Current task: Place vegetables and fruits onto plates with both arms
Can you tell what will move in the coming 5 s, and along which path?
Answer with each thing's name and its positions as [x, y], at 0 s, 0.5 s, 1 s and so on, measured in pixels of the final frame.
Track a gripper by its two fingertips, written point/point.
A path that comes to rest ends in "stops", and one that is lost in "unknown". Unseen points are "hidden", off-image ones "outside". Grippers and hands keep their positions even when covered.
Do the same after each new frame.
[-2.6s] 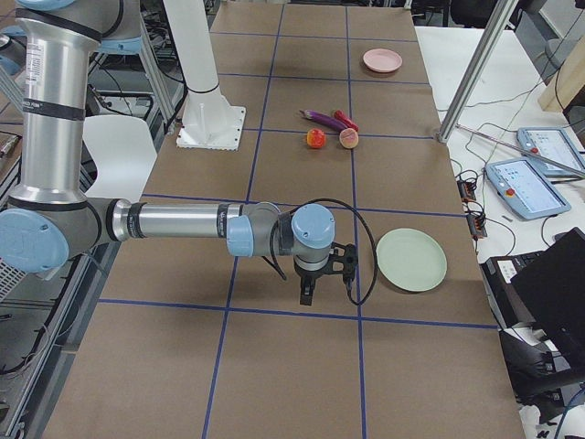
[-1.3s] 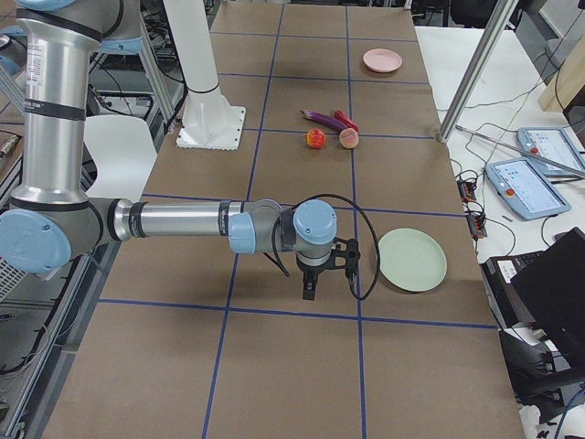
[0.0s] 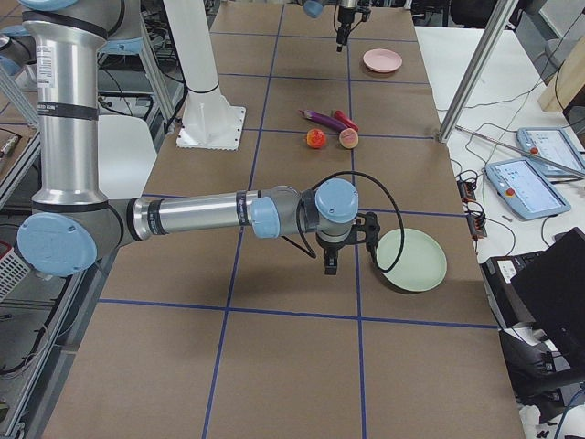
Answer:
purple eggplant: [324, 120] [324, 120] [324, 120] [324, 120] [324, 120] [324, 118] [324, 116] [332, 100] [344, 77] [361, 63] [380, 50]
robot's left gripper: [341, 50]/[337, 56] [327, 81]/[326, 89] [325, 107]/[323, 116] [324, 112]/[322, 121] [320, 116]/[318, 124] [318, 118]/[316, 126] [317, 118]/[316, 122] [312, 102]/[311, 105] [330, 80]/[331, 83] [356, 57]/[358, 60] [371, 47]/[372, 51]
robot's right gripper: [330, 234]/[330, 265] [330, 233]/[330, 264] [332, 230]/[332, 261] [345, 205]/[344, 234] [351, 187]/[349, 214] [353, 181]/[351, 207] [354, 177]/[353, 203] [357, 171]/[356, 198] [366, 156]/[365, 180] [371, 135]/[368, 155] [367, 120]/[363, 137]

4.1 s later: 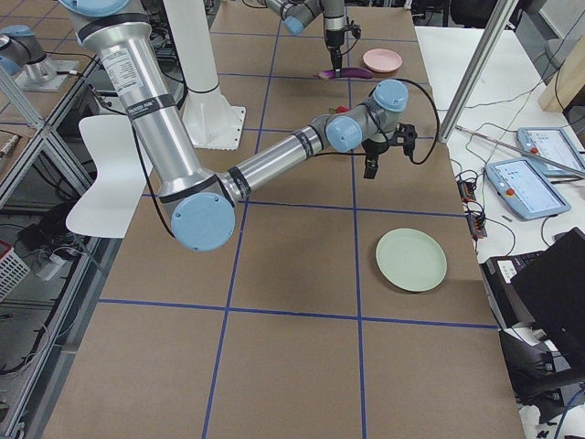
purple eggplant: [346, 73] [364, 60] [383, 48] [389, 45] [391, 45] [393, 46] [393, 48] [392, 50] [391, 54] stops
robot's left gripper: [335, 75]/[336, 78] [360, 55]/[362, 58] [373, 47]/[374, 50] [380, 44]/[382, 48] [383, 44]/[384, 48] [384, 45]/[385, 50] [383, 49]/[384, 53] [384, 48]/[384, 53] [384, 43]/[385, 55] stops
robot's right gripper: [367, 153]/[366, 176] [371, 131]/[368, 151] [366, 119]/[362, 136] [363, 117]/[360, 132] [356, 122]/[353, 136] [354, 126]/[350, 140] [352, 128]/[349, 141] stops

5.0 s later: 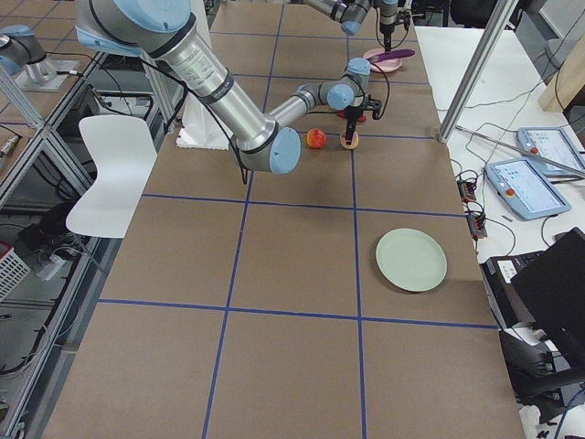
red chili pepper: [350, 114] [350, 114] [350, 114] [350, 114] [350, 114] [350, 114] [350, 114] [350, 114] [355, 108] [368, 92] [385, 66]
pink peach: [348, 138] [353, 134] [357, 130] [373, 136] [391, 146] [400, 157] [408, 169] [409, 173] [411, 185] [412, 204] [411, 228]
robot's left gripper: [384, 42]/[385, 55] [384, 41]/[385, 55] [387, 42]/[388, 55] [379, 57]/[382, 67] [362, 89]/[364, 98] [355, 103]/[356, 114] [353, 109]/[353, 120] [350, 113]/[350, 122] [352, 115]/[352, 119] [368, 94]/[370, 97] [389, 62]/[390, 66]
robot's right gripper: [351, 131]/[348, 144] [351, 132]/[349, 144] [357, 125]/[355, 137] [374, 119]/[371, 132] [393, 134]/[390, 148] [403, 149]/[402, 164] [408, 158]/[408, 174] [410, 163]/[411, 179] [412, 171]/[413, 187] [411, 192]/[415, 208] [411, 223]/[416, 240]

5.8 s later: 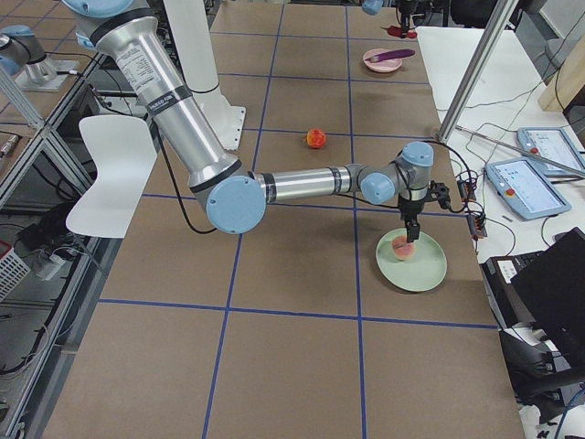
red chili pepper: [400, 33] [400, 40] [392, 56] [388, 62] stops
robot's left gripper: [400, 35]/[401, 39] [401, 39]/[401, 44] [391, 59]/[391, 63] [389, 58]/[388, 63] [395, 48]/[392, 60] [397, 44]/[394, 58] [396, 45]/[394, 58] [396, 45]/[394, 58] [396, 45]/[394, 58] [395, 45]/[393, 58] [388, 44]/[385, 56]
robot's right gripper: [403, 221]/[409, 241] [397, 181]/[400, 203] [385, 153]/[384, 174] [373, 134]/[369, 154] [356, 123]/[352, 141] [338, 117]/[334, 134] [328, 119]/[325, 135] [323, 125]/[320, 140] [320, 128]/[317, 142] [319, 131]/[316, 144] [320, 128]/[317, 139]

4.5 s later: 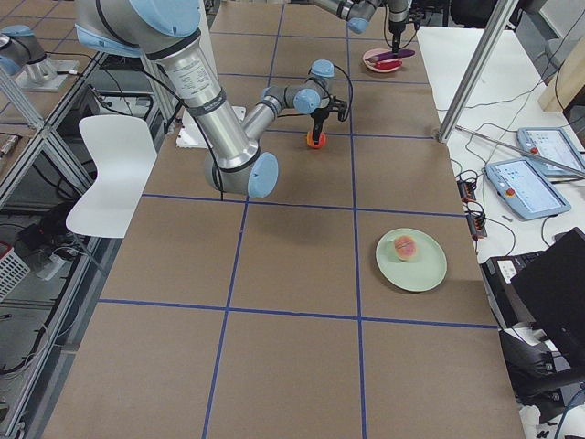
red-orange pomegranate: [315, 138] [316, 134] [336, 136] [359, 139] [385, 177] [412, 214] [426, 241] [425, 254] [424, 266] [423, 274] [422, 276]
robot's left gripper: [395, 45]/[393, 58] [389, 44]/[387, 56] [371, 37]/[368, 48] [361, 20]/[357, 30] [356, 1]/[350, 9] outside/[342, 7] outside/[336, 8] stops
robot's right gripper: [319, 130]/[316, 144] [319, 129]/[316, 140] [333, 120]/[330, 132] [362, 131]/[360, 145] [392, 160]/[395, 175] [420, 203]/[427, 220] [429, 237]/[437, 254] [429, 251]/[438, 267] [422, 254]/[431, 269] [424, 233]/[435, 255] [405, 195]/[414, 219]

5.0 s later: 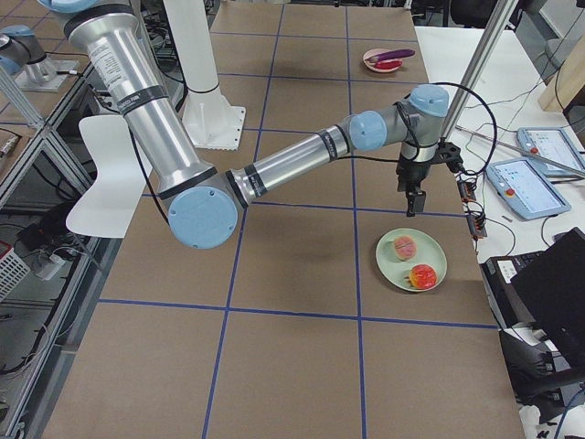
robot's left gripper: outside/[335, 9] outside/[331, 6] outside outside stops
robot's right gripper: [404, 195]/[413, 218] [371, 210]/[379, 239] [347, 243]/[354, 275] [322, 277]/[327, 311] [319, 282]/[323, 316] [322, 273]/[324, 306] [323, 264]/[325, 296] [323, 262]/[325, 293] [322, 263]/[324, 295] [318, 267]/[320, 298] [316, 268]/[317, 300]

